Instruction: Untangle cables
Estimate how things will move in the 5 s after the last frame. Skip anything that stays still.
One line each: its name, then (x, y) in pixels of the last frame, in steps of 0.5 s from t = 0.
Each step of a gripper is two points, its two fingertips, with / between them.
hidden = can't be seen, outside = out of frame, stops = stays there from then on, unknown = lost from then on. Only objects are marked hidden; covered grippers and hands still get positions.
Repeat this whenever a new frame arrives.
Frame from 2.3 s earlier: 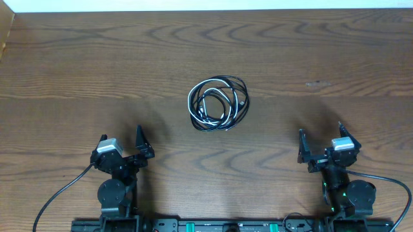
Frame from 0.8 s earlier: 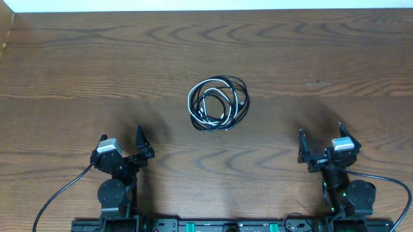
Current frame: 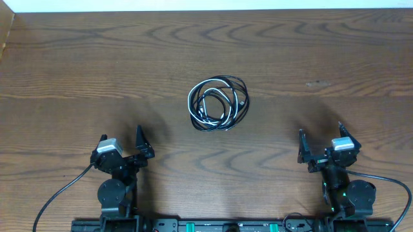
robot's left gripper: (107, 136)/(139, 127) (107, 136)/(139, 127) (107, 136)/(139, 127) (107, 136)/(139, 127) (107, 136)/(139, 127) (106, 136)/(139, 128) (101, 120)/(137, 113) (106, 92)/(142, 86) (143, 86)/(175, 86) (172, 87)/(199, 88) (181, 100)/(203, 102)
robot's right gripper: (301, 132)/(337, 125) (301, 132)/(337, 125) (301, 132)/(337, 125) (301, 132)/(337, 125) (301, 132)/(337, 125) (301, 132)/(337, 125) (307, 122)/(346, 114) (302, 101)/(338, 91) (290, 92)/(321, 82) (286, 92)/(314, 83) (285, 92)/(309, 87)

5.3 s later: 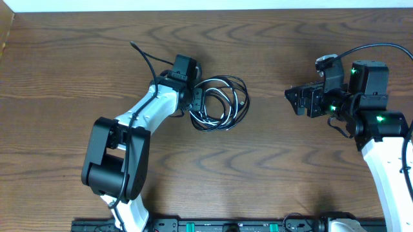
white cable: (212, 103) (213, 102) (215, 99) (206, 73) (207, 60) (210, 69) (214, 78) (216, 85) (217, 86) (215, 77) (215, 69)
long black cable: (221, 103) (221, 102) (221, 101) (208, 81) (208, 62) (214, 68) (220, 74) (225, 79) (226, 79) (223, 73) (223, 67)
short black cable: (215, 108) (216, 107) (216, 105) (205, 86) (206, 68) (211, 77) (215, 85) (219, 92) (220, 93) (217, 85) (217, 78)
robot's left gripper: (183, 101)/(201, 103) (189, 103)/(199, 105) (197, 103)/(198, 103) (194, 52)/(196, 52) (195, 30)/(196, 30) (204, 33)/(205, 32) (213, 58)/(214, 57) (226, 66)/(227, 65) (227, 66)/(228, 66) (219, 59)/(220, 58) (221, 46)/(222, 45)
robot's right gripper: (286, 92)/(310, 87) (288, 91)/(313, 86) (289, 88)/(314, 82) (288, 74)/(313, 69) (285, 68)/(307, 63) (264, 69)/(283, 64) (257, 58)/(275, 53) (257, 53)/(276, 47) (257, 53)/(276, 46) (256, 54)/(277, 47) (238, 55)/(257, 46)

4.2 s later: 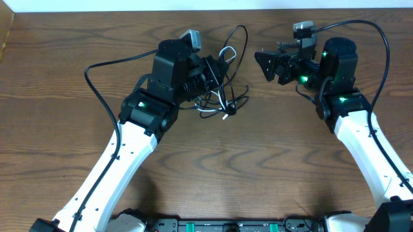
white cable: (217, 86) (213, 72) (218, 69) (225, 69) (231, 67) (244, 75) (258, 84) (277, 83) (271, 96) (268, 99) (268, 99)
long black cable: (226, 79) (222, 69) (225, 68) (230, 69) (235, 69) (253, 70) (272, 73) (291, 68) (288, 74) (288, 77) (288, 78)
short black cable: (220, 93) (215, 80) (219, 79) (226, 80) (233, 79) (247, 82) (262, 86) (282, 81) (275, 92) (271, 95) (271, 95)
robot's left gripper: (225, 65)/(226, 65) (219, 53)/(220, 53) (223, 40)/(224, 40) (232, 43)/(232, 42) (227, 48)/(227, 47) (192, 66)/(194, 65) (165, 76)/(192, 77) (178, 69)/(204, 71) (215, 67)/(235, 68) (229, 77)/(244, 75) (234, 86)/(246, 83)
robot's right gripper: (256, 55)/(277, 48) (249, 54)/(269, 47) (235, 60)/(252, 51) (231, 61)/(245, 52) (242, 59)/(242, 59) (287, 62)/(287, 62) (300, 69)/(300, 69) (311, 4)/(311, 4) (307, 16)/(307, 16) (301, 22)/(301, 22) (300, 23)/(300, 23)

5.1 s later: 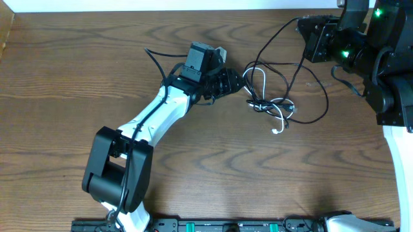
white cable: (268, 99) (270, 100) (273, 100) (267, 95) (227, 82) (203, 66) (214, 85) (221, 102) (221, 102) (221, 102) (220, 93)
long black cable: (288, 79) (290, 79) (293, 79) (291, 79) (269, 80) (255, 83) (251, 86) stops
short black cable: (271, 95) (272, 96) (274, 96) (270, 92) (243, 85) (231, 90) (233, 99) stops
robot's left gripper: (234, 85)/(245, 81) (242, 83)/(250, 80) (243, 83)/(249, 81) (248, 84)/(248, 84) (190, 35)/(191, 35) (176, 11)/(177, 11) outside (176, 44)/(179, 43) (210, 86)/(226, 88) (211, 87)/(226, 94) (220, 87)/(222, 89)
robot's right gripper: (299, 24)/(299, 24) (299, 26)/(299, 26) (299, 27)/(299, 27) (299, 28)/(299, 28) (314, 43)/(314, 43) (279, 56)/(301, 57) (231, 58)/(247, 44) (229, 69)/(245, 60) (256, 61)/(273, 59) stops

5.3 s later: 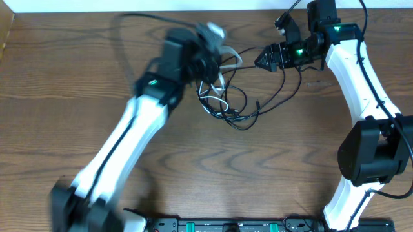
white cable: (218, 80) (208, 69) (198, 58) (192, 52) (192, 52) (198, 50) (213, 47) (255, 45) (315, 46) (375, 46) hidden
robot's left gripper: (220, 52)/(221, 52) outside outside outside outside outside (154, 15)/(156, 15) (149, 32)/(170, 30) (150, 43)/(187, 41) stops
robot's right gripper: (256, 62)/(274, 59) (236, 68)/(254, 61) (219, 79)/(234, 68) (196, 77)/(205, 61) (218, 57)/(224, 43) (188, 75)/(189, 73) (233, 18)/(233, 18) outside outside outside outside

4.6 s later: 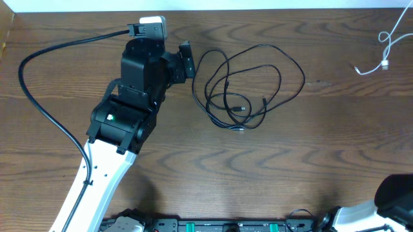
short black cable: (237, 99) (237, 99) (237, 99) (237, 99) (237, 99) (237, 99) (237, 99) (237, 99) (237, 99) (237, 99) (231, 93)
robot's left gripper: (150, 46)/(187, 44) (151, 44)/(188, 42) (157, 40)/(193, 38) (157, 39)/(193, 37) (176, 53)/(207, 54) (170, 76)/(194, 78) (187, 87)/(197, 88) (193, 81)/(194, 81) (189, 81)/(198, 81) (193, 83)/(201, 84) (196, 81)/(197, 81)
robot's right gripper: outside outside outside outside (358, 52)/(381, 63) (300, 53)/(322, 56) (288, 56)/(309, 57) (283, 57)/(305, 57) (280, 58)/(301, 58) stops

